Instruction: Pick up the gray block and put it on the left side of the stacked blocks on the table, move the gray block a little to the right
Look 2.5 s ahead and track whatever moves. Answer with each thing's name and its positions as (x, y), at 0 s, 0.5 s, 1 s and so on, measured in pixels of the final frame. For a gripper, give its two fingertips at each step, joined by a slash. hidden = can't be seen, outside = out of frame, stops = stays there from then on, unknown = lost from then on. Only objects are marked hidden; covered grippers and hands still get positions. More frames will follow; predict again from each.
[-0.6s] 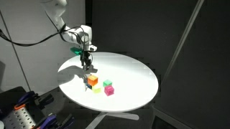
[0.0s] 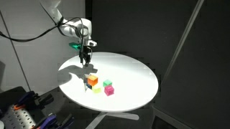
gripper: (87, 67)/(82, 63) (84, 65)/(80, 62) (81, 64)/(76, 60) (79, 59)/(74, 55) (78, 53)/(72, 48) (76, 50)/(69, 45)

